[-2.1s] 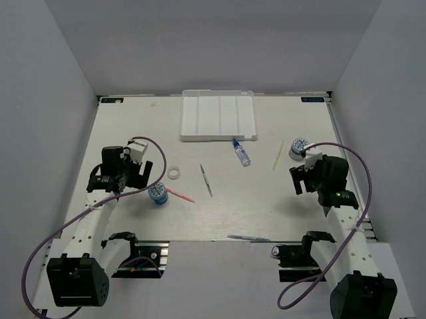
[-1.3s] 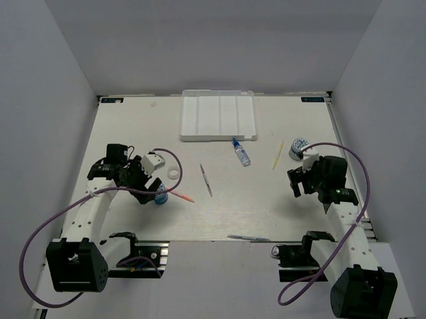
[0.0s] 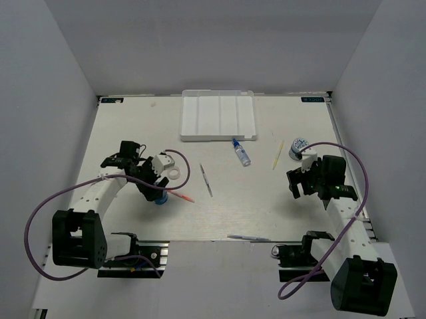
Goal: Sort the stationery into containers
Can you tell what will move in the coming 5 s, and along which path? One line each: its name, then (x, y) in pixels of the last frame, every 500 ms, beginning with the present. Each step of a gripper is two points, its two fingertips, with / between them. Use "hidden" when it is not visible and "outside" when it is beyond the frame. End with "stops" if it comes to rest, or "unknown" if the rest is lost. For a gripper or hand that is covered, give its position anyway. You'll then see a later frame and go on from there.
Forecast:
blue jar with patterned lid: (158, 193) (159, 193) (160, 154) (175, 116) (188, 108) stops
robot's left gripper: (153, 183)/(162, 197) (155, 184)/(162, 196) (155, 145)/(165, 155) (169, 108)/(181, 114) (182, 103)/(194, 108) (181, 97)/(194, 102) (182, 98)/(195, 103) (182, 100)/(195, 104) (179, 87)/(197, 91) (168, 80)/(188, 85) (168, 115)/(187, 118)
robot's right gripper: (290, 187)/(308, 178) (290, 186)/(308, 178) (290, 187)/(308, 178) (290, 188)/(307, 180) (290, 191)/(307, 183) (290, 191)/(307, 184) (290, 191)/(307, 184) (290, 191)/(307, 184) (292, 190)/(309, 184) (313, 140)/(335, 139) (297, 143)/(316, 141)

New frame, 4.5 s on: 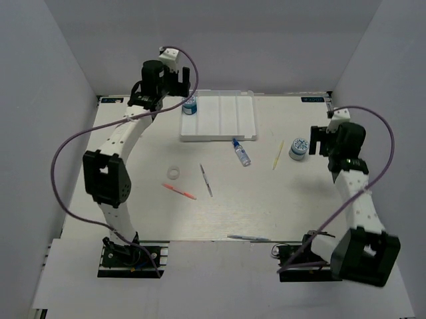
robot's left gripper: (169, 80)/(189, 84) (167, 115)/(187, 118) (168, 122)/(187, 125) (170, 123)/(188, 126) stops
robot's right gripper: (313, 143)/(336, 142) (298, 142)/(316, 140) (295, 146)/(313, 144) (292, 151)/(308, 146) (293, 149)/(305, 145) (292, 147)/(304, 143) (291, 142)/(303, 138) (294, 146)/(306, 142) (296, 152)/(307, 148) (293, 153)/(307, 149) (292, 150)/(306, 146)

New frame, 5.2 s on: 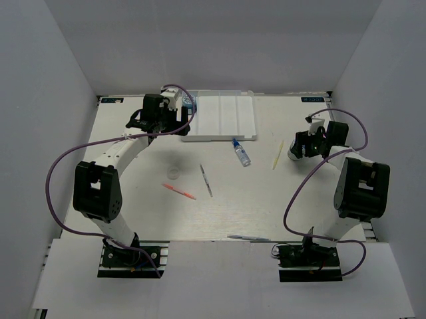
grey-blue jar with patterned lid: (297, 150) (280, 120) (233, 101) (201, 108) (191, 114) (190, 116) (189, 119) stops
robot's left gripper: (171, 125)/(189, 128) (168, 126)/(186, 127) (143, 126)/(161, 120) (146, 137)/(162, 131) (146, 136)/(163, 131) (147, 136)/(163, 131) (146, 136)/(162, 131) (146, 135)/(162, 130) (150, 143)/(163, 144) (159, 164)/(168, 169) (169, 168)/(174, 172)
robot's right gripper: (292, 150)/(305, 147) (287, 142)/(299, 138) (226, 100)/(236, 90) (186, 119)/(195, 109) (187, 120)/(197, 111) (185, 118)/(195, 109) (184, 121)/(194, 112) (184, 123)/(195, 113) (191, 108)/(204, 98) (250, 126)/(265, 118) (265, 136)/(280, 131)

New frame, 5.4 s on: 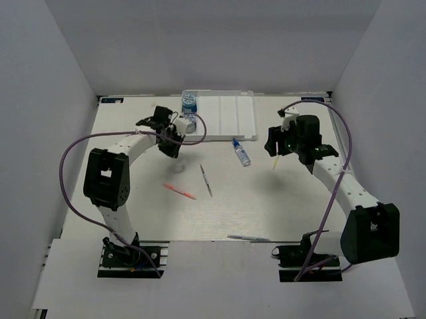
clear tape roll: (178, 158) (208, 109) (207, 125) stops
clear bottle with blue cap: (242, 152) (242, 152) (242, 152) (242, 152) (242, 152) (242, 152) (237, 143) (233, 130) (232, 121) stops
robot's left gripper: (176, 156)/(177, 156) (207, 103)/(208, 103) (199, 120)/(207, 125) (202, 107)/(212, 112) (186, 95)/(202, 98) (177, 110)/(193, 113) (169, 118)/(186, 120) (163, 117)/(183, 118) (162, 120)/(182, 121) (159, 123)/(178, 125) (168, 181)/(172, 194)
robot's right gripper: (265, 146)/(278, 142) (265, 150)/(277, 146) (264, 156)/(276, 152) (259, 157)/(266, 155) (237, 152)/(249, 147) (239, 156)/(247, 152) (239, 160)/(244, 157) (220, 115)/(226, 114) (222, 117)/(229, 117) (221, 120)/(227, 119) (224, 172)/(233, 168)

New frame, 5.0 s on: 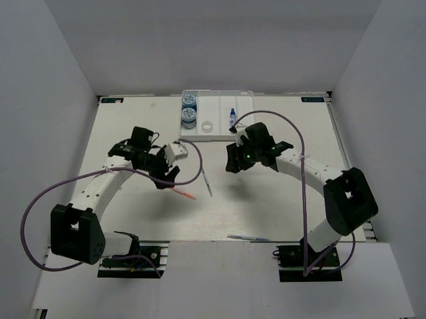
orange highlighter: (179, 191) (179, 191) (179, 192) (177, 192) (175, 189) (179, 180) (190, 157) (201, 122) (205, 117) (205, 125) (206, 131)
grey and white pen: (206, 180) (206, 180) (206, 179) (204, 176) (204, 176) (213, 159) (242, 114) (247, 109) (242, 116) stops
robot's left gripper: (168, 171)/(174, 185) (173, 184)/(174, 199) (176, 187)/(175, 194) (171, 194)/(171, 195) (171, 188)/(171, 189) (173, 182)/(173, 184) (189, 156)/(190, 157) (201, 120)/(201, 120) (203, 122)/(204, 122) (206, 139)/(206, 139) (205, 135)/(205, 135)
robot's right gripper: (225, 169)/(234, 165) (210, 172)/(219, 169) (205, 172)/(214, 169) (198, 179)/(207, 176) (201, 178)/(207, 175) (208, 177)/(208, 177) (245, 111)/(245, 111) (249, 107)/(249, 107) (241, 110)/(250, 109) (230, 104)/(238, 101) (216, 135)/(222, 137)

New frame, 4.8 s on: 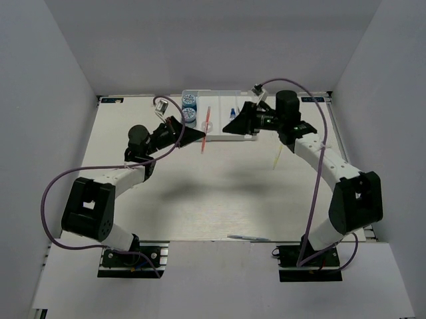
orange highlighter: (206, 130) (206, 133) (210, 131) (228, 115) (244, 111) (244, 114) (244, 116) stops
yellow highlighter: (278, 155) (278, 155) (278, 155) (278, 155) (278, 155) (278, 155) (278, 155) (278, 154) (277, 150) (275, 145) (262, 118)
robot's left gripper: (205, 134)/(205, 133) (205, 137)/(205, 137) (206, 138)/(206, 138) (198, 132)/(205, 130) (183, 135)/(197, 135) (182, 137)/(197, 137) (173, 133)/(190, 132) (168, 133)/(185, 132) (169, 134)/(186, 133) (170, 134)/(187, 133) (179, 133)/(194, 135)
robot's right gripper: (222, 129)/(229, 129) (209, 134)/(214, 135) (203, 131)/(205, 132) (219, 112)/(220, 112) (243, 108)/(244, 108) (244, 110)/(255, 107) (267, 115)/(276, 116) (275, 159)/(281, 161) (274, 159)/(281, 161) (279, 158)/(279, 158) (261, 102)/(261, 102)

